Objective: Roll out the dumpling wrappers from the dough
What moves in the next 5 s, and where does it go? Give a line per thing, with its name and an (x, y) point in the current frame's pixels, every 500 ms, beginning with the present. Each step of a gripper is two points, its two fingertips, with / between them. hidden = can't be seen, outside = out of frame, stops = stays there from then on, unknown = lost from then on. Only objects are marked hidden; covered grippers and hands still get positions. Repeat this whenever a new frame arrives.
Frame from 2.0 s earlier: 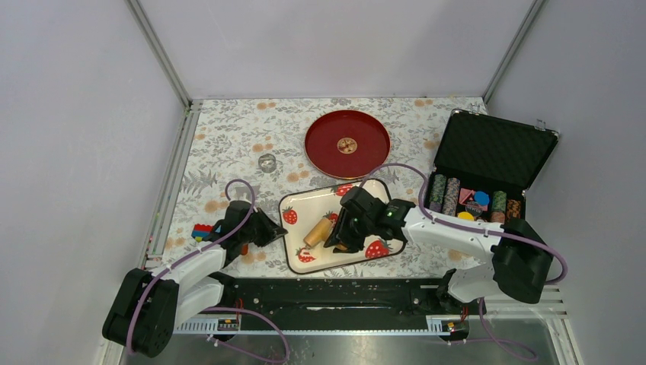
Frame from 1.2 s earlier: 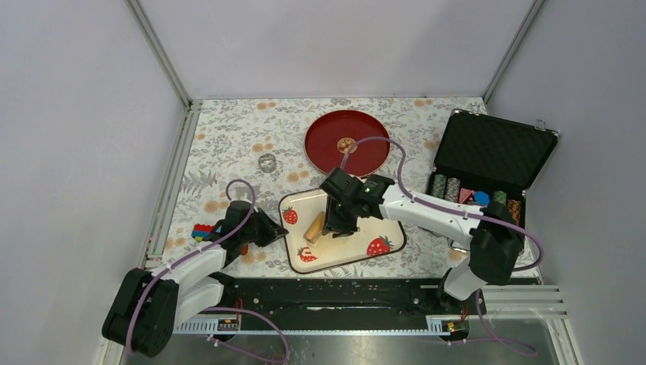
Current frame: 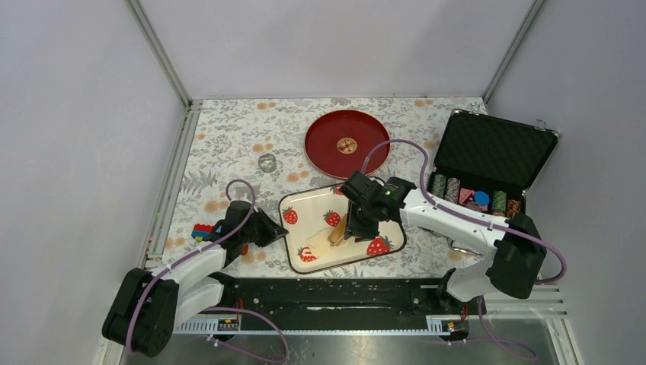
wooden dough roller: (351, 232) (346, 234) (347, 233) (358, 227) (350, 230) (342, 233) (339, 233) (342, 243) (339, 245) (337, 241) (334, 234)
robot's right gripper: (346, 237)/(355, 239) (345, 245)/(354, 248) (342, 247)/(350, 251) (356, 232)/(365, 236) (348, 235)/(356, 239) (332, 241)/(341, 246) (333, 240)/(341, 245) (336, 253)/(344, 258) (333, 258)/(340, 263) (335, 257)/(341, 264) (333, 252)/(338, 259)

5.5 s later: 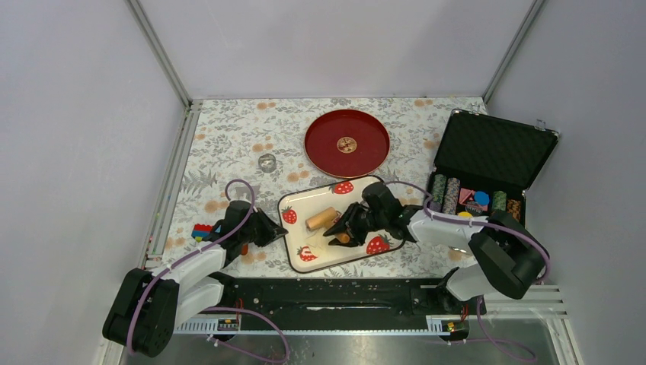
strawberry-print tray: (341, 224) (341, 224) (355, 226) (358, 230) (357, 233) stops
wooden dough roller: (331, 227) (329, 185) (340, 184) (320, 182) (311, 182) (303, 183) stops
pale dough: (326, 240) (327, 240) (340, 238) (342, 245) (340, 248) stops
robot's left gripper: (284, 231)/(286, 230) (285, 231)/(286, 230) (299, 229)/(300, 229) (299, 235)/(300, 234) (292, 242)/(300, 238) (280, 229)/(300, 221) (270, 217)/(290, 203) (254, 190)/(266, 174) (255, 164)/(261, 156) (260, 166)/(263, 163) (261, 166)/(262, 166)
robot's right gripper: (325, 235)/(330, 242) (322, 196)/(329, 201) (336, 196)/(344, 199) (312, 191)/(320, 194) (297, 192)/(304, 194) (306, 189)/(325, 191) (331, 184)/(355, 180) (351, 203)/(376, 203) (366, 216)/(391, 218) (369, 217)/(393, 222) (371, 216)/(395, 222)

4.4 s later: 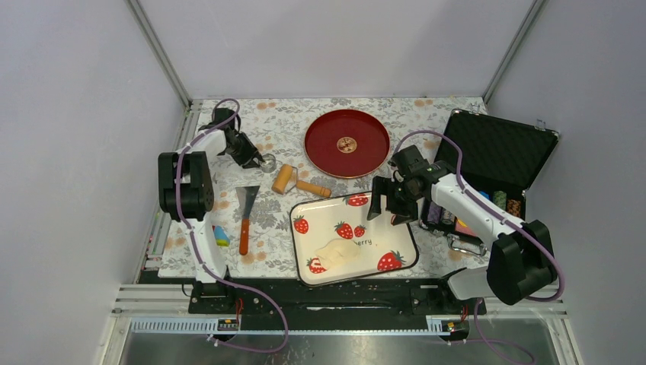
metal ring cutter: (266, 162) (266, 160) (268, 153) (303, 205) (328, 234) (339, 245) (339, 246) (338, 248) stops
robot's left gripper: (259, 165)/(263, 161) (261, 166)/(262, 166) (262, 159)/(262, 158) (296, 209)/(297, 209) (323, 239)/(324, 240) (331, 242)/(332, 243) (331, 245)/(332, 245) (329, 248)/(330, 248) (321, 249)/(335, 250) (322, 246)/(334, 247) (319, 250)/(328, 249)
robot's right gripper: (369, 218)/(393, 222) (371, 216)/(394, 222) (374, 216)/(400, 221) (382, 232)/(407, 237) (382, 237)/(407, 243) (376, 241)/(392, 247) (369, 239)/(384, 246) (367, 242)/(381, 248) (365, 244)/(380, 250) (355, 244)/(367, 248) (345, 247)/(354, 249)

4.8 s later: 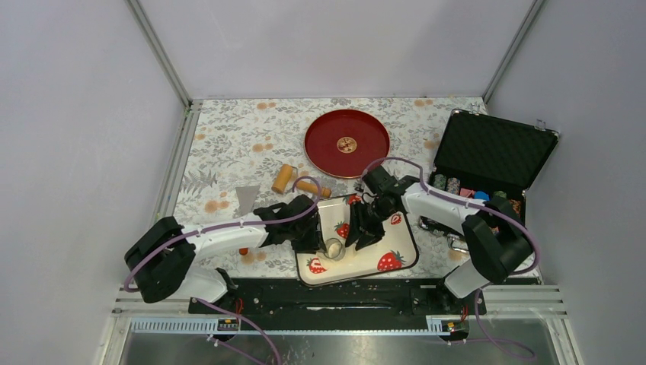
strawberry-print tray: (354, 237) (354, 237) (354, 237) (354, 237) (354, 237) (354, 237) (357, 240) (363, 245) (367, 248) stops
pale dough: (337, 252) (337, 252) (337, 252) (337, 252) (337, 252) (337, 252) (340, 255) (345, 259) (349, 262) stops
metal ring cutter: (334, 249) (336, 250) (336, 251) (337, 252) (337, 252) (337, 252) (340, 255) (345, 259) (349, 262) stops
robot's left gripper: (317, 251)/(325, 250) (322, 249)/(330, 248) (326, 248)/(329, 248) (329, 250)/(329, 249) (329, 250)/(330, 249) (329, 250)/(330, 250) (330, 251)/(330, 251) (337, 258)/(338, 258) (342, 264)/(343, 263) stops
robot's right gripper: (346, 245)/(355, 248) (344, 248)/(353, 250) (346, 252)/(348, 252) (346, 252)/(346, 252) (346, 253)/(346, 253) (347, 254)/(347, 254) (347, 254)/(347, 254) (355, 261)/(355, 261) (360, 265)/(360, 265) stops

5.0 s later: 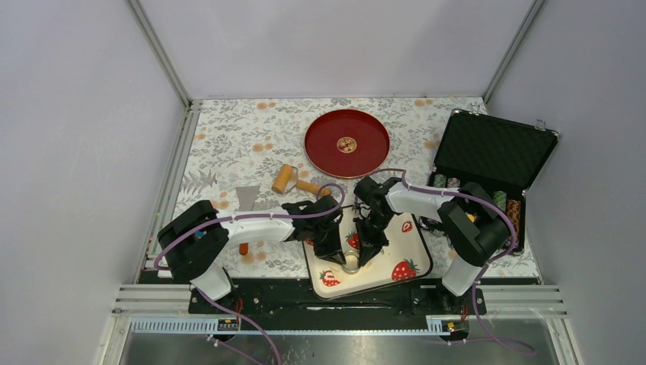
strawberry-print tray: (367, 249) (367, 249) (363, 244) (358, 241) stops
pale dough: (350, 263) (350, 263) (345, 258) (339, 255) stops
metal ring cutter: (350, 263) (350, 263) (345, 257) (339, 254) stops
robot's left gripper: (342, 264)/(343, 264) (342, 264)/(347, 264) (337, 255)/(347, 254) (326, 251)/(339, 250) (320, 244)/(335, 244) (321, 249)/(329, 249) (328, 251)/(329, 251) (328, 252)/(329, 252) (325, 241)/(335, 241) (305, 238)/(321, 233) (291, 248)/(299, 243)
robot's right gripper: (361, 264)/(361, 264) (360, 264)/(361, 264) (355, 257)/(364, 256) (352, 252)/(370, 249) (346, 247)/(364, 245) (341, 249)/(352, 249) (345, 252)/(345, 252) (345, 253)/(345, 253) (340, 248)/(355, 247) (345, 239)/(366, 238) (357, 252)/(374, 256)

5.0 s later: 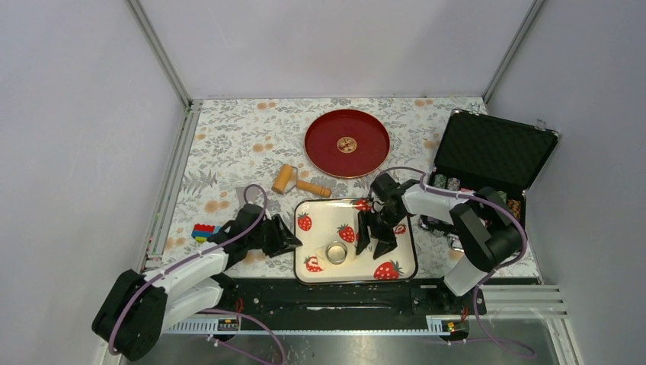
strawberry-print tray: (355, 241) (358, 240) (360, 238) (361, 234) (361, 232) stops
pale dough: (336, 254) (338, 253) (341, 251) (343, 247) (344, 245) stops
metal ring cutter: (336, 253) (338, 252) (341, 250) (343, 245) stops
robot's left gripper: (293, 248)/(300, 243) (300, 244)/(302, 243) (304, 241)/(305, 240) stops
robot's right gripper: (357, 253)/(373, 257) (351, 252)/(361, 256) (358, 253)/(359, 253) (364, 243)/(364, 243) (365, 240)/(365, 240) (365, 239)/(374, 240) (360, 244)/(367, 248) (361, 245)/(362, 246) (363, 234)/(364, 235) (361, 226)/(362, 227) (360, 213)/(363, 214)

